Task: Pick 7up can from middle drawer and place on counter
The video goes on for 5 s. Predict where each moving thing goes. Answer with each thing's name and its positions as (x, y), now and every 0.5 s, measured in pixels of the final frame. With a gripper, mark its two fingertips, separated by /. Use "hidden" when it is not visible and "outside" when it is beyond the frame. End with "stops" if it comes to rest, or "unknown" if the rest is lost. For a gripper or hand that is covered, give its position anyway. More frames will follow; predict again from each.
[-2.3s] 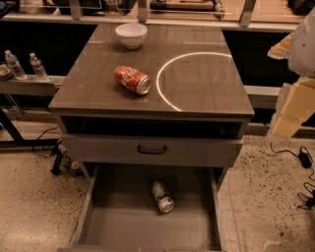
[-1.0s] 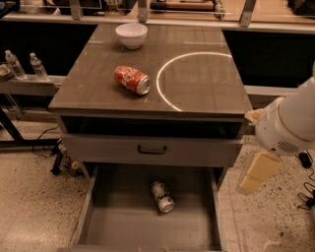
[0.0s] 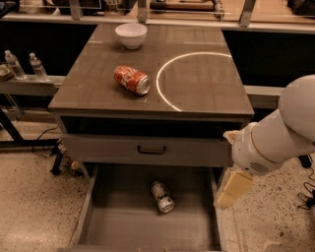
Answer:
7up can: (162, 196) (162, 196) (162, 196) (162, 196) (162, 196) (162, 196) (162, 197) (162, 197) (161, 197) (169, 196) (177, 196)
robot gripper with yellow fingers: (220, 205)/(225, 135) (204, 208)/(219, 150) (187, 212)/(209, 173) (175, 212)/(196, 179) (171, 213)/(190, 184) (158, 221)/(177, 191) (154, 218)/(171, 193) (153, 211)/(169, 194) (153, 204)/(168, 194) (162, 203)/(175, 192) (171, 203)/(182, 190)

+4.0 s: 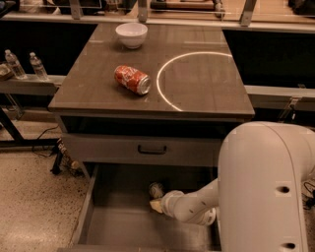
7up can: (161, 197) (169, 196) (177, 196) (191, 195) (208, 192) (225, 187) (247, 175) (250, 173) (265, 159) (285, 132) (289, 104)
robot gripper with yellow fingers: (153, 204)/(168, 194) (162, 203)/(175, 192) (171, 203)/(182, 190) (187, 203)/(195, 188) (205, 201)/(212, 184) (222, 195)/(227, 177) (244, 184)/(249, 164) (247, 182)/(248, 159) (261, 169)/(265, 145) (280, 143)/(289, 118) (283, 115)/(293, 92)

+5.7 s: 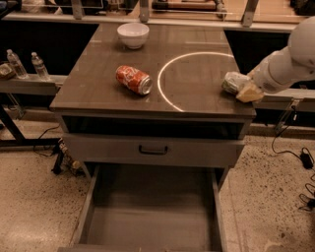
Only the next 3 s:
7up can: (242, 87) (210, 75) (205, 72) (203, 74) (197, 81) (193, 87) (192, 89)
robot gripper with yellow fingers: (238, 97)/(246, 77) (207, 85)/(215, 63) (201, 82)/(209, 61) (199, 85)/(208, 58) (192, 93)/(206, 52) (191, 96)/(208, 46) (200, 90)/(220, 38)

